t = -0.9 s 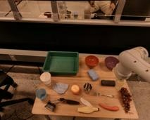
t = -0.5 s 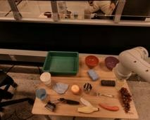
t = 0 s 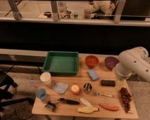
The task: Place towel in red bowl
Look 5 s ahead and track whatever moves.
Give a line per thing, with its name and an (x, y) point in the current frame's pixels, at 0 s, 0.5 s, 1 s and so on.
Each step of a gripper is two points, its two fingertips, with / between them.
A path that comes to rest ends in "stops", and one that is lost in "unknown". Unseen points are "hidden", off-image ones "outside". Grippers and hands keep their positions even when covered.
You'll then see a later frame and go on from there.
robot's right gripper: (117, 88)/(113, 71) (117, 88)/(113, 71) (117, 88)/(113, 71) (117, 88)/(113, 71) (109, 91)/(105, 73) (104, 94)/(100, 76) (99, 96)/(94, 78) (93, 98)/(88, 80) (87, 100)/(82, 82) (82, 102)/(78, 83) (78, 102)/(74, 84)

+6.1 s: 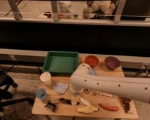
robot's right gripper: (73, 103)/(70, 85) (72, 103)/(69, 85) (67, 102)/(63, 85) (67, 98)/(61, 82) (64, 98)/(59, 81) (61, 98)/(55, 82) (59, 97)/(53, 81) (60, 93)/(55, 81) (62, 92)/(56, 78) (64, 93)/(58, 79) (63, 93)/(57, 79)

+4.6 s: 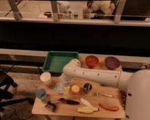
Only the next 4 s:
light blue towel: (61, 88) (61, 87) (62, 86) (62, 85) (63, 84) (63, 83) (64, 82) (64, 81) (65, 80)
robot's right gripper: (64, 93)/(58, 79) (63, 93)/(57, 79) (62, 94)/(56, 80) (62, 94)/(56, 81) (62, 92)/(59, 85) (61, 89)/(60, 88) (62, 87)/(62, 86) (64, 84)/(64, 83) (67, 80)/(67, 79)

